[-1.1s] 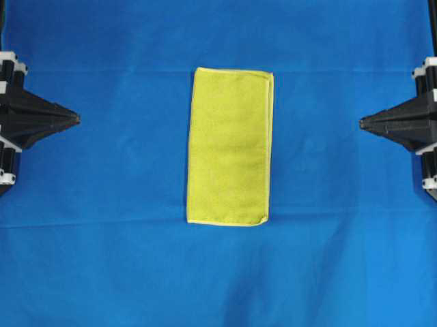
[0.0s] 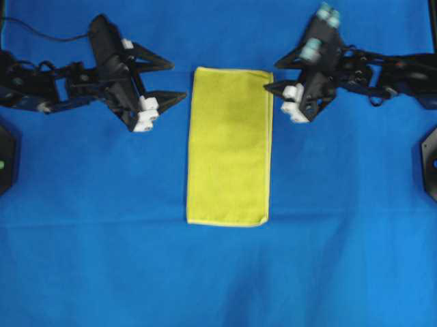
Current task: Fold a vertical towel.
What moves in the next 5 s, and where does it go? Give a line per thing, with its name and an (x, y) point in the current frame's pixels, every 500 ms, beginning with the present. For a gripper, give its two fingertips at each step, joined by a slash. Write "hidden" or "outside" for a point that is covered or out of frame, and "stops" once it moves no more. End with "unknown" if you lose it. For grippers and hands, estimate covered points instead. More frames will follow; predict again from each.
yellow towel: (229, 147) (230, 146) (231, 142) (231, 133) (231, 113) (233, 114) (231, 136) (231, 144) (231, 146) stops
robot's left gripper: (172, 64)/(186, 99) (195, 63)/(211, 92) (201, 74)/(204, 78) (201, 57)/(204, 61) (202, 41)/(204, 45) (192, 47)/(195, 52) (187, 109)/(188, 115) (186, 158)/(186, 164) (192, 161)/(192, 167) (185, 166)/(183, 199) (171, 173)/(164, 210)
robot's right gripper: (264, 93)/(280, 60) (258, 90)/(273, 61) (262, 85)/(268, 73) (264, 71)/(270, 59) (269, 57)/(275, 45) (269, 49)/(275, 36) (276, 110)/(279, 95) (270, 153)/(272, 139) (266, 156)/(268, 142) (270, 195)/(270, 158) (280, 201)/(276, 158)

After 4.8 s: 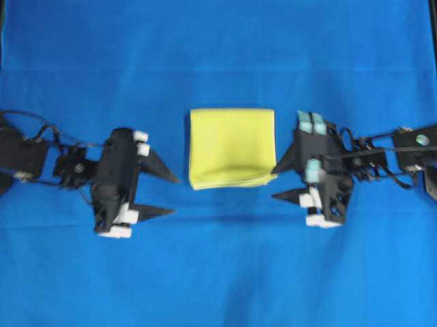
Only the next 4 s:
robot's left gripper: (178, 178)/(172, 214) (139, 152)/(130, 196) (71, 121)/(62, 165) (48, 111)/(43, 150) stops
robot's right gripper: (276, 205)/(274, 165) (304, 180)/(299, 131) (378, 141)/(376, 90) (386, 154)/(384, 109) stops

